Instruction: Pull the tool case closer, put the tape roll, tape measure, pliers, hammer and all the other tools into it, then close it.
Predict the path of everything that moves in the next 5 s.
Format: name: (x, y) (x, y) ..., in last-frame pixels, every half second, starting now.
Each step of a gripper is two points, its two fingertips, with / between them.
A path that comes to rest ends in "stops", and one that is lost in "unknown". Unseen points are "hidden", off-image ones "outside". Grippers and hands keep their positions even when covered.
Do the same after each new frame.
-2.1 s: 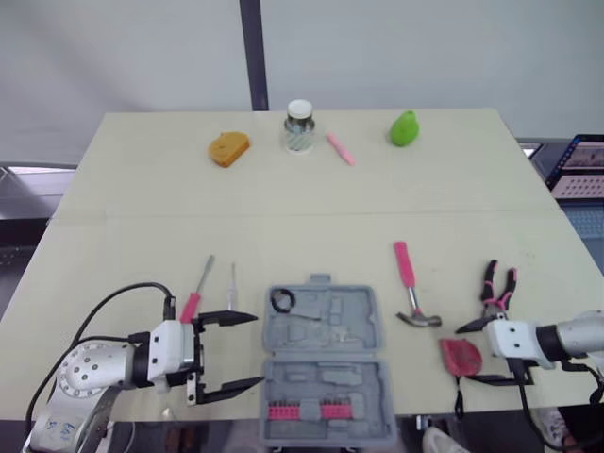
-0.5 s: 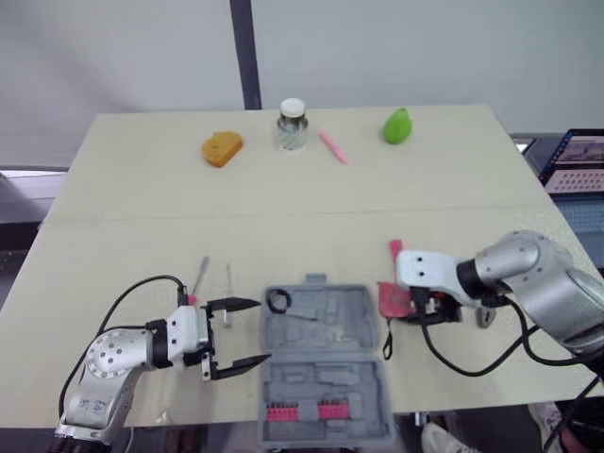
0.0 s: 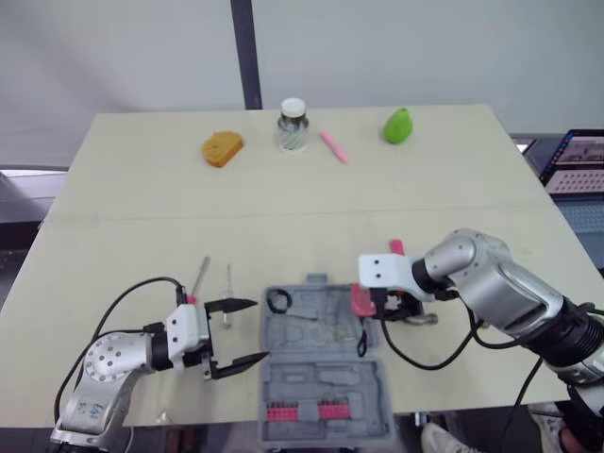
pink tape measure: (367, 299) (356, 302) stops
left gripper: (259, 303)/(270, 352) (255, 300)/(267, 348) (255, 304)/(268, 353) (256, 307)/(269, 356) (256, 309)/(269, 358) (255, 311)/(267, 360) (254, 313)/(265, 362) (250, 309)/(263, 358) (245, 300)/(262, 348) (243, 293)/(261, 340) (243, 290)/(260, 336)
right gripper: (366, 294)/(370, 317) (355, 296)/(358, 318) (352, 296)/(355, 318) (352, 297)/(354, 319) (351, 296)/(354, 317) (352, 289)/(353, 307) (353, 283)/(352, 297) (351, 283)/(350, 296) (348, 286)/(346, 299) (345, 285)/(343, 298) (343, 285)/(341, 298)

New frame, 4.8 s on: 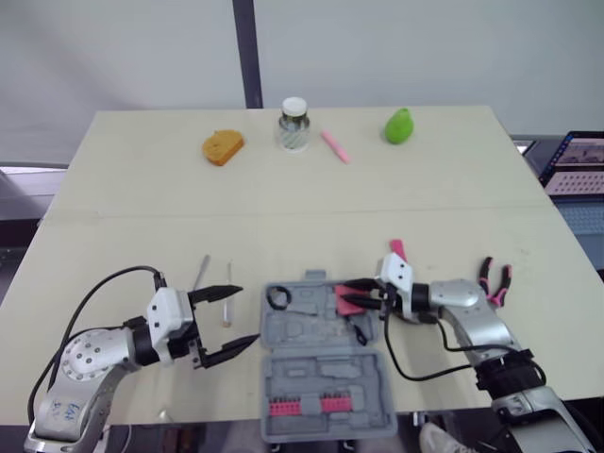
left gripper: (243, 289)/(261, 335) (243, 291)/(259, 338) (244, 293)/(260, 340) (244, 294)/(261, 343) (247, 293)/(261, 340) (239, 304)/(253, 350) (228, 320)/(243, 366) (244, 307)/(257, 356) (265, 294)/(275, 347) (287, 290)/(294, 344) (290, 289)/(300, 344)
right gripper: (343, 284)/(341, 297) (344, 286)/(342, 299) (345, 287)/(342, 300) (345, 288)/(343, 300) (354, 284)/(351, 296) (392, 307)/(387, 321) (432, 351)/(427, 364) (443, 350)/(436, 360) (454, 348)/(448, 354) (476, 320)/(464, 322) (493, 307)/(473, 306)

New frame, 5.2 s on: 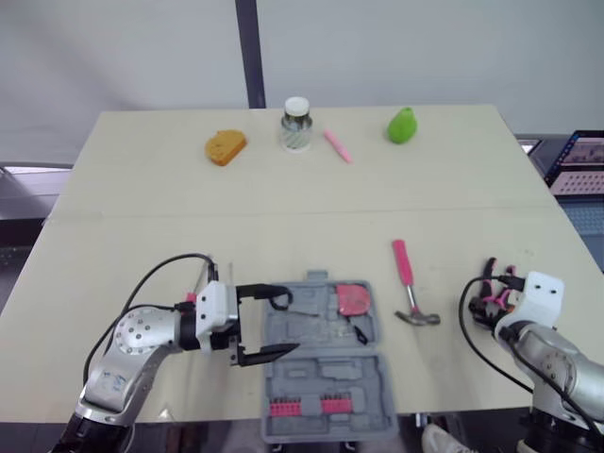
pink and black pliers: (496, 293) (493, 291) (489, 289) (460, 290) (416, 293) (375, 298) (346, 310) (318, 323) (310, 325) (306, 327) (305, 328)
left gripper: (290, 290)/(301, 344) (290, 291)/(302, 346) (290, 292)/(303, 347) (278, 296)/(292, 350) (259, 301)/(272, 354) (240, 307)/(252, 359) (220, 317)/(235, 368) (200, 327)/(217, 377) (205, 327)/(220, 379) (204, 331)/(220, 382) (205, 333)/(220, 384)
right gripper: (496, 310)/(476, 307) (495, 308)/(477, 307) (493, 307)/(479, 307) (470, 303)/(460, 307) (432, 298)/(427, 307) (396, 295)/(396, 309) (368, 305)/(368, 318) (340, 315)/(341, 327) (330, 317)/(330, 328) (326, 320)/(327, 331) (325, 320)/(326, 333)

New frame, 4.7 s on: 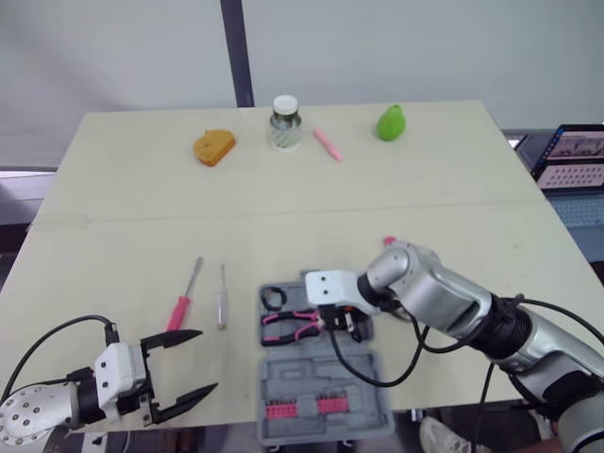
left gripper: (203, 332)/(219, 383) (206, 333)/(221, 385) (211, 325)/(226, 376) (215, 323)/(229, 374) (218, 321)/(232, 372) (221, 321)/(235, 372) (221, 323)/(235, 375) (223, 322)/(237, 374) (232, 317)/(247, 366) (240, 310)/(257, 356) (237, 319)/(251, 367)
right gripper: (325, 321)/(326, 332) (325, 320)/(326, 333) (321, 293)/(324, 338) (314, 303)/(316, 329) (307, 313)/(308, 321) (304, 315)/(305, 319) (305, 318)/(306, 322) (304, 320)/(305, 324) (326, 308)/(327, 311) (360, 295)/(360, 298) (408, 319)/(408, 323)

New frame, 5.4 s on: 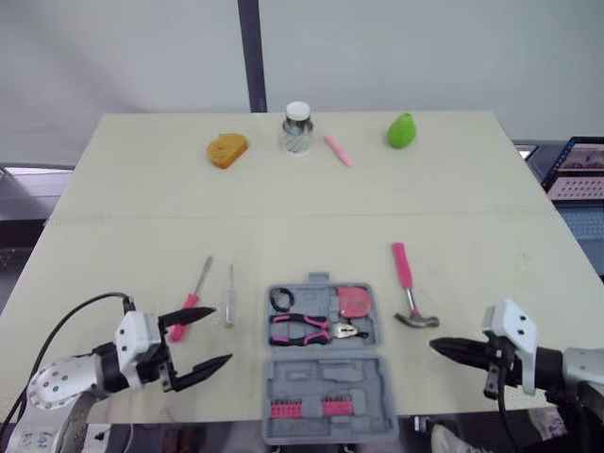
left gripper: (216, 310)/(233, 355) (185, 353)/(203, 397) (185, 353)/(204, 396) (201, 344)/(220, 387) (228, 360)/(229, 362) (252, 348)/(253, 351) (260, 349)/(260, 352) (267, 349)/(268, 352) (274, 349)/(275, 353) (278, 345)/(279, 348) (282, 342)/(282, 345)
right gripper: (430, 342)/(429, 344) (446, 355)/(445, 358) (452, 361)/(447, 376) (446, 344)/(430, 380) (419, 350)/(416, 358) (404, 348)/(403, 351) (398, 349)/(397, 352) (391, 350)/(390, 353) (385, 351)/(384, 354) (378, 348)/(378, 351) (379, 341)/(379, 344)

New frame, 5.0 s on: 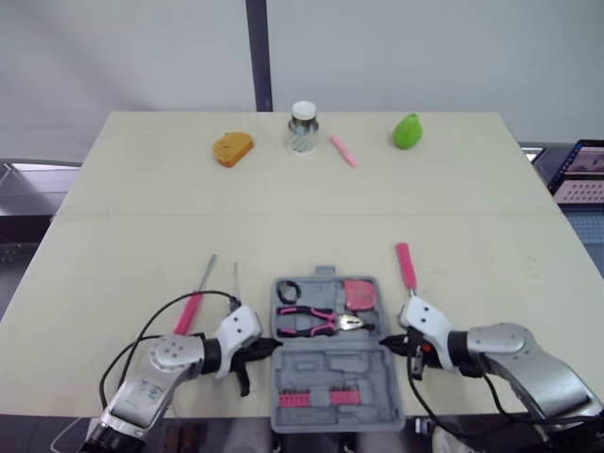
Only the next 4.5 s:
pink tape measure: (361, 294) (361, 292) (361, 289) (361, 286) (361, 283) (362, 280) (363, 276) (363, 273) stops
pink and black pliers: (319, 322) (319, 319) (319, 315) (321, 312) (322, 309) (323, 305) (323, 301) (324, 297) stops
grey tool case: (333, 352) (333, 349) (334, 344) (335, 341) (335, 337) (336, 332) (337, 328) (336, 324) (335, 321) (334, 318)
left gripper: (282, 342)/(282, 345) (283, 340)/(283, 343) (284, 336)/(284, 339) (285, 332)/(285, 335) (286, 327)/(286, 330) (287, 323)/(287, 326) (288, 318)/(288, 321) (288, 314)/(288, 317) stops
right gripper: (379, 341)/(379, 344) (378, 338)/(378, 341) (379, 333)/(379, 336) (379, 330)/(379, 333) (379, 327)/(379, 329) (380, 323)/(380, 326) (380, 319)/(380, 322) (380, 317)/(380, 320) (379, 314)/(379, 317) (378, 312)/(378, 314)

